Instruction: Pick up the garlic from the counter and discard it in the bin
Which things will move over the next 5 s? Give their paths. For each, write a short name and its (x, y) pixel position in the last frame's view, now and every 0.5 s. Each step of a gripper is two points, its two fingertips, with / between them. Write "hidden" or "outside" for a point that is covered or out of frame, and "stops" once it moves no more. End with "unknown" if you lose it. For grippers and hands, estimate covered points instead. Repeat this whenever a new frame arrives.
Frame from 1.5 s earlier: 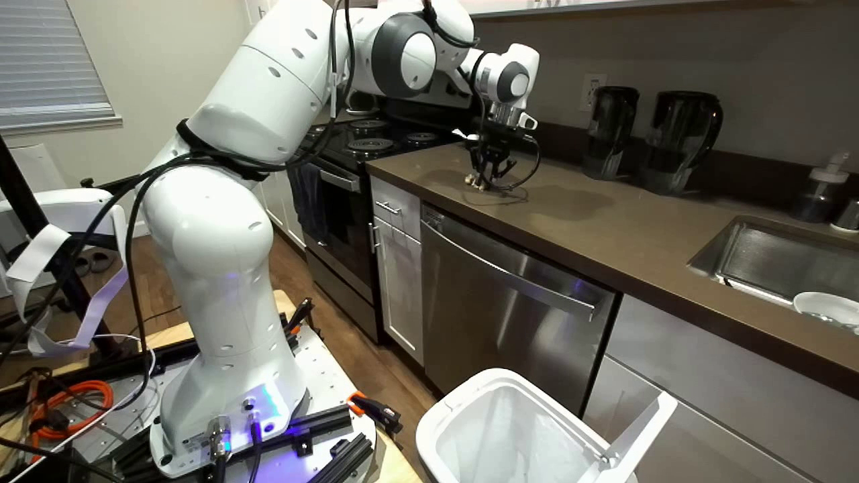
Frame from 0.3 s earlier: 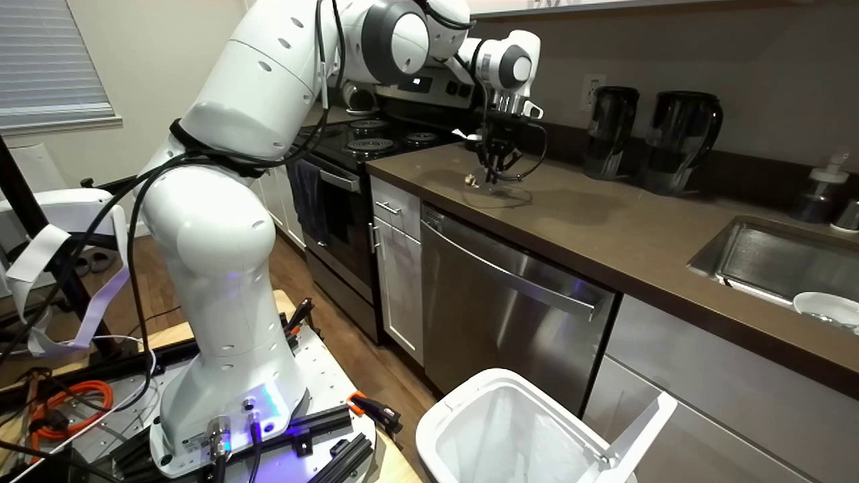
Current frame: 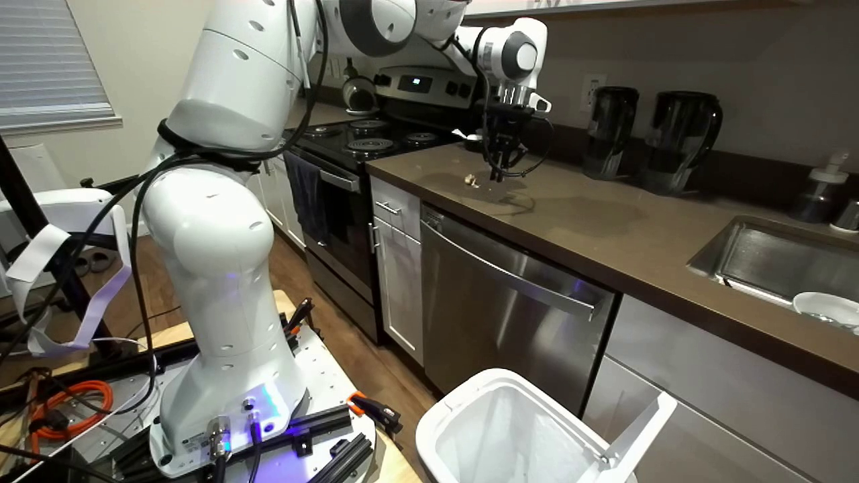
small garlic piece: (498, 178) (493, 199) (487, 219) (480, 239) (488, 250) (492, 260) (492, 267) (490, 269) (486, 270) hidden hidden
gripper: (499, 181)/(494, 180) (506, 196)/(501, 194) (487, 218)/(483, 216) (469, 247)/(465, 243) (479, 254)/(476, 250) (481, 263)/(480, 259) (483, 270)/(482, 267) (478, 270)/(478, 266) (476, 272)/(475, 264) (489, 257)/(485, 240) (516, 202)/(497, 189)

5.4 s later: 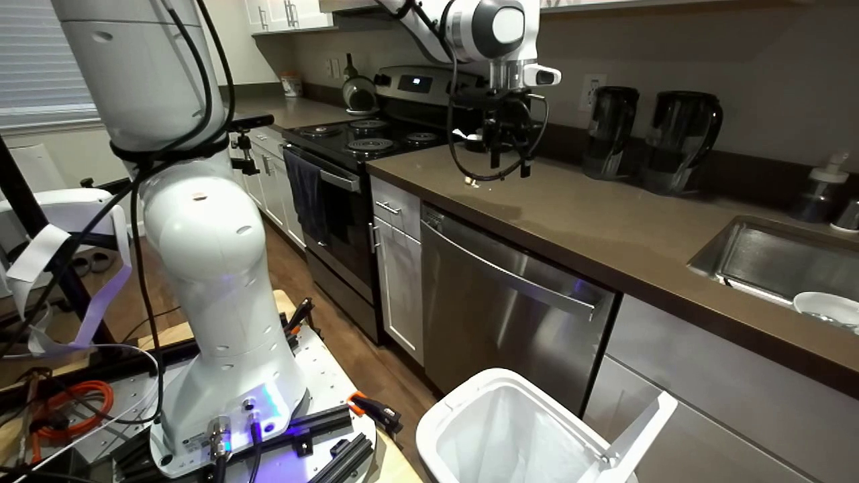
gripper: (524, 176)/(497, 168) (529, 168)/(496, 164) (507, 169)/(475, 166) (505, 173)/(473, 170) (498, 176)/(469, 172) (493, 177)/(464, 173) (489, 181)/(461, 176) (486, 184)/(465, 181) (478, 184)/(472, 183) (478, 183)/(473, 182) (486, 173)/(481, 173)

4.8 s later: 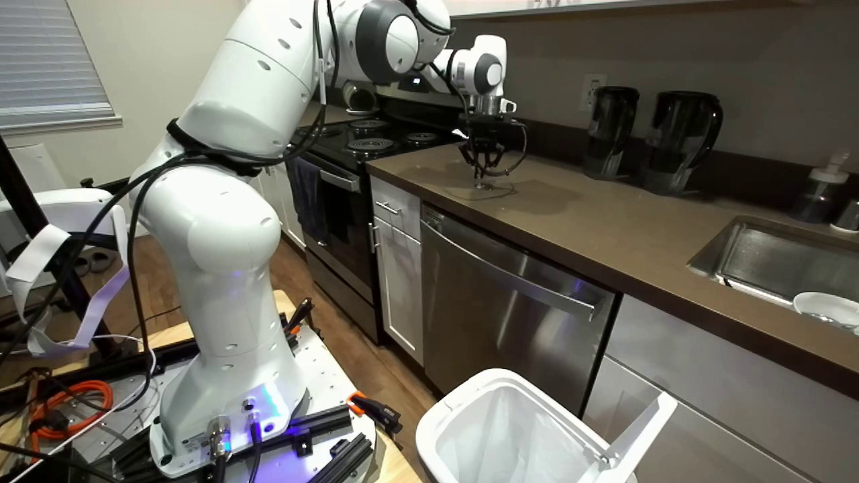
pale garlic piece: (478, 176) (490, 178) (495, 187) (487, 207) (482, 228) (487, 245) (491, 258) (491, 293) (489, 331) hidden hidden
gripper: (483, 178)/(477, 177) (496, 174)/(490, 173) (501, 190)/(496, 189) (488, 211)/(483, 209) (476, 237)/(472, 234) (478, 254)/(475, 250) (480, 266)/(478, 262) (481, 269)/(479, 264) (481, 272)/(478, 260) (484, 268)/(478, 246) (491, 244)/(481, 224)

